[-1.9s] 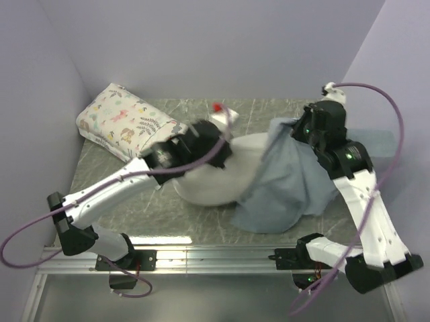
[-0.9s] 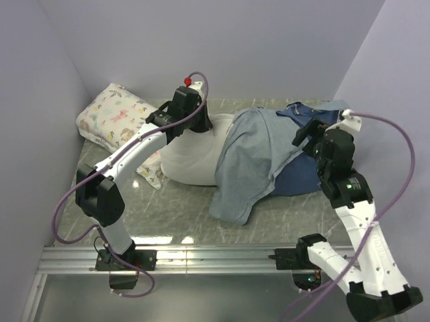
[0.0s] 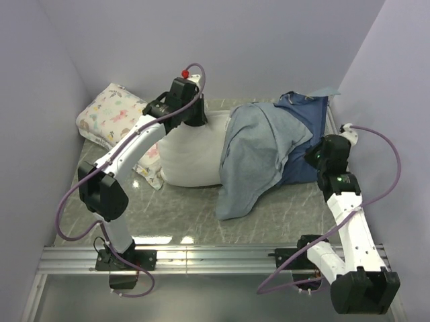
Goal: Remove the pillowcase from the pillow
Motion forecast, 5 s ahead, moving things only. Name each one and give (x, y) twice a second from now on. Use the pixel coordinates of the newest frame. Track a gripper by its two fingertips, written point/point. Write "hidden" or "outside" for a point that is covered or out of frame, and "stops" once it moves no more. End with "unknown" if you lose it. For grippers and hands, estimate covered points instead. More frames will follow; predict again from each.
white pillow: (232, 147) (195, 140) (195, 140) (181, 129) (193, 146) (193, 155) (193, 160) (193, 160) (193, 158) (193, 157) (192, 140)
blue pillowcase: (267, 148) (261, 140) (264, 140) (256, 132) (255, 144) (254, 150) (257, 154) (257, 156) (264, 159) (265, 170) (258, 174)
robot's left gripper: (205, 121)/(205, 121) (159, 108)/(159, 108) (159, 107)/(159, 107) (135, 95)/(135, 95) (156, 135)/(156, 135) (156, 149)/(156, 149) (156, 155)/(156, 155) (155, 157)/(155, 157) (155, 156)/(155, 156) (149, 148)/(149, 148) (148, 113)/(148, 113)
robot's right gripper: (309, 150)/(309, 150) (323, 143)/(323, 143) (329, 144)/(329, 144) (322, 139)/(322, 139) (279, 132)/(291, 137) (246, 164)/(259, 164) (237, 141)/(256, 140) (225, 145)/(241, 141) (283, 128)/(283, 128) (303, 139)/(303, 139) (303, 139)/(303, 139)

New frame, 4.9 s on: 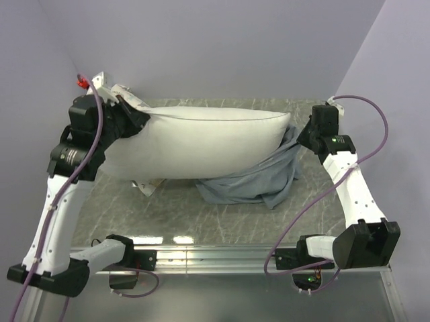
white pillow: (191, 142) (192, 134) (192, 132) (190, 132) (189, 131) (189, 125) (183, 109) (175, 104) (176, 104) (187, 114) (191, 115)
blue pillowcase: (259, 174) (255, 170) (253, 168) (253, 168) (253, 168) (253, 168) (252, 173) (262, 167) (299, 156) (300, 171) (300, 171)
robot's left gripper: (147, 115)/(147, 115) (148, 109)/(156, 105) (140, 90)/(160, 80) (152, 84)/(175, 78) (182, 146)/(207, 145) (203, 131)/(203, 131) (199, 98)/(199, 98) (186, 83)/(186, 83) (187, 84)/(187, 84) (192, 95)/(192, 95) (178, 100)/(201, 97)
robot's right gripper: (303, 139)/(303, 139) (285, 140)/(299, 146) (261, 134)/(282, 139) (231, 169)/(252, 168) (239, 167)/(239, 167) (239, 167)/(239, 167) (261, 156)/(261, 156) (295, 156)/(295, 156) (325, 123)/(325, 123) (291, 160)/(303, 167) (292, 142)/(313, 153)

